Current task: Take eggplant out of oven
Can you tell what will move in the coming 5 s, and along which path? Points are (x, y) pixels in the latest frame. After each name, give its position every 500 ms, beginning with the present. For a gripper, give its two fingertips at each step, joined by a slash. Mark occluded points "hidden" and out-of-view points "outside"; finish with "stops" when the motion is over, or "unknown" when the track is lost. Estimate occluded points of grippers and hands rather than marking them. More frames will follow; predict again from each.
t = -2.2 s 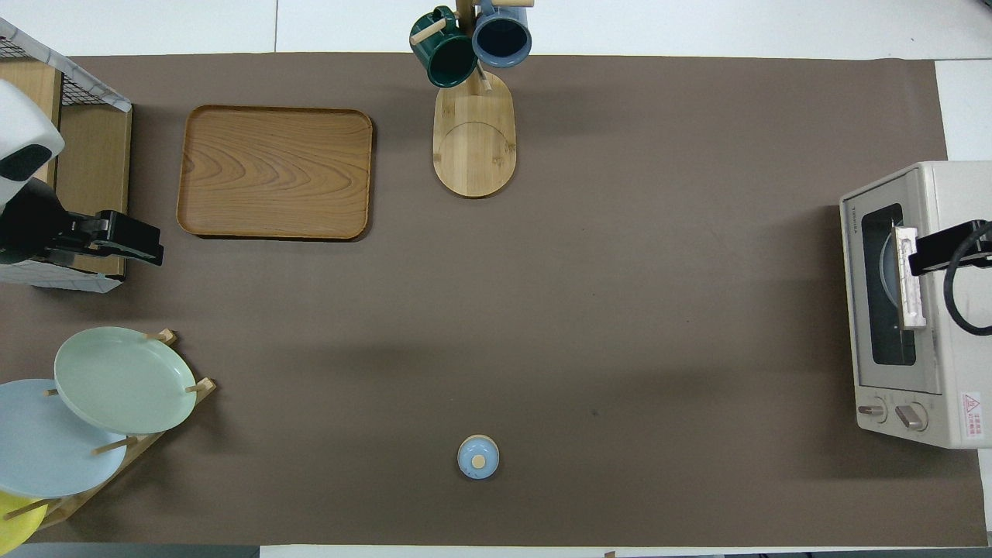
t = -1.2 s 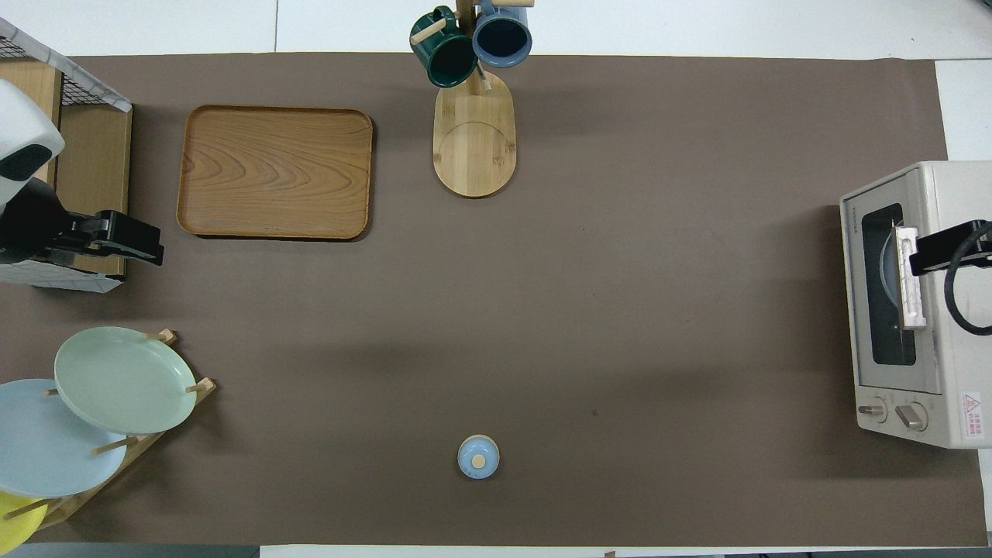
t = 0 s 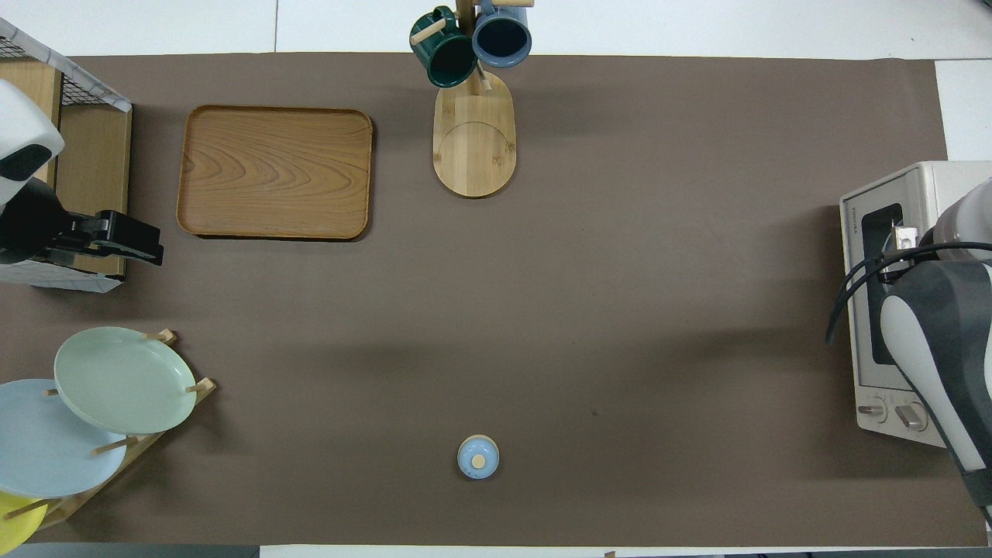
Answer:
toaster oven door: (891, 282) (885, 282) (879, 282) (841, 285) (821, 288) (805, 291) stops
robot's right gripper: (913, 281)/(913, 281) (911, 287)/(911, 287) (875, 287)/(874, 287) (800, 290)/(800, 290) (760, 293)/(759, 293) (743, 294)/(743, 294) (737, 285)/(728, 284) (838, 282)/(797, 279) (842, 286)/(805, 283) (834, 286)/(807, 285) (827, 286)/(823, 287)

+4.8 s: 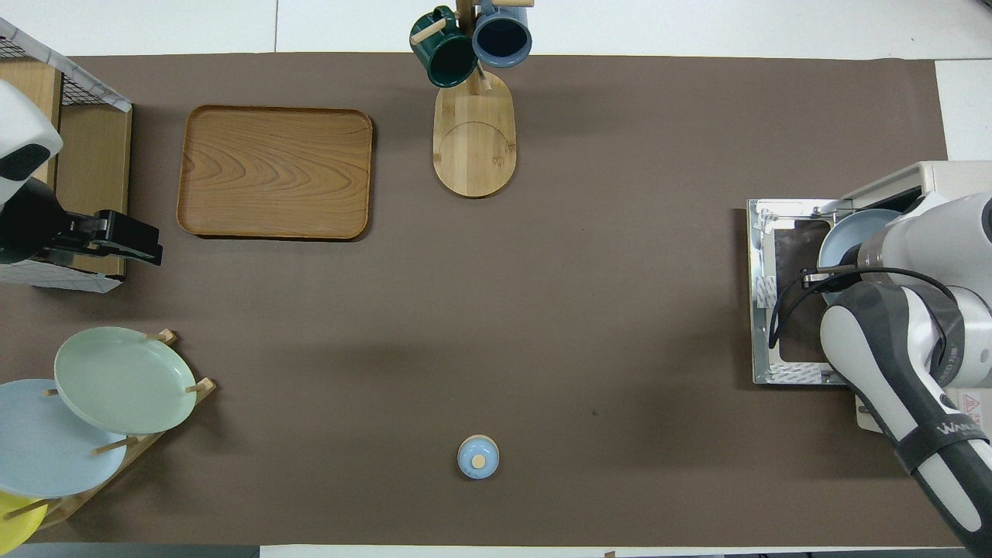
light blue plate: (873, 263) (841, 256) hidden (557, 314) (502, 330) (487, 333) stops
dark purple eggplant: hidden hidden hidden (564, 314) (509, 334) (493, 339) hidden (493, 339) stops
robot's left gripper: (151, 254)/(67, 255) (151, 254)/(67, 255) (151, 254)/(67, 255) (151, 254)/(67, 255) (151, 254)/(67, 255) (150, 253)/(66, 254) (148, 238)/(63, 240) (239, 233)/(160, 223) (400, 279)/(335, 253) (478, 326)/(426, 299) (505, 335)/(457, 307)
robot's right gripper: (825, 289)/(813, 289) (795, 279)/(793, 280) (646, 291)/(644, 291) (491, 323)/(489, 323) (437, 338)/(435, 338) (443, 332)/(425, 330) (564, 256)/(561, 256) (665, 270)/(665, 270) (710, 279)/(709, 279) (728, 282)/(727, 282) (736, 283)/(735, 283)

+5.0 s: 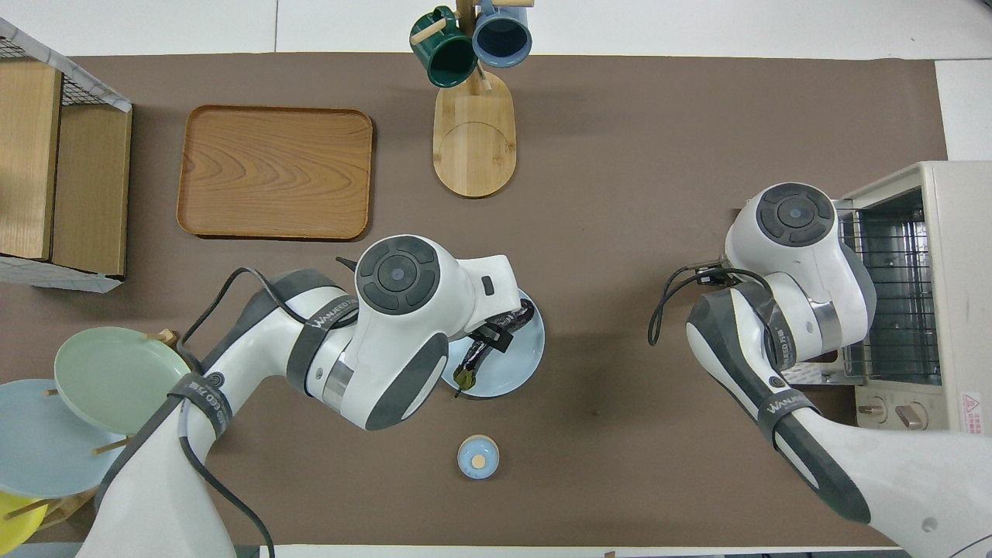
toaster oven door: (803, 291) (806, 291) (846, 285) (875, 282) (889, 282) stops
dark purple eggplant: (493, 339) hidden hidden hidden (471, 324) (384, 247) (295, 189) (263, 161) stops
robot's left gripper: (504, 334)/(456, 306) (516, 341)/(469, 313) (516, 343)/(471, 315) (503, 335)/(479, 320) (474, 310)/(457, 303) (376, 226)/(357, 223) (288, 175)/(270, 176) (264, 150)/(247, 151) (263, 151)/(239, 153) (234, 136)/(177, 142) (145, 162)/(69, 171)
robot's right gripper: (734, 283)/(734, 283) (752, 281)/(752, 281) (833, 268)/(832, 268) (889, 271)/(889, 271) (932, 256)/(928, 257) (926, 252)/(870, 258) (955, 249)/(871, 257) (964, 252)/(880, 259) (977, 254)/(892, 259) stops

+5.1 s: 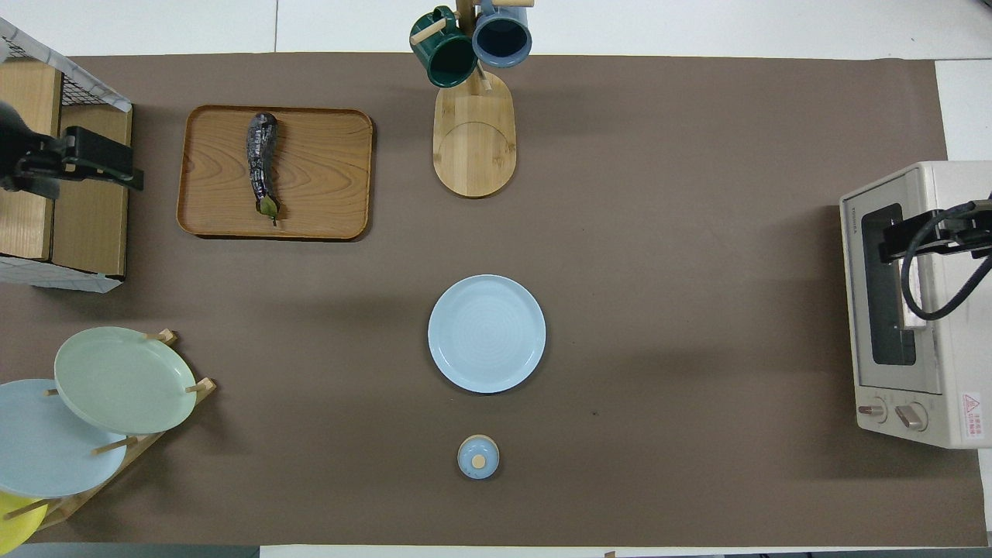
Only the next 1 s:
robot's left gripper: (134, 175)/(55, 184) (140, 250)/(59, 258) (128, 262)/(42, 267)

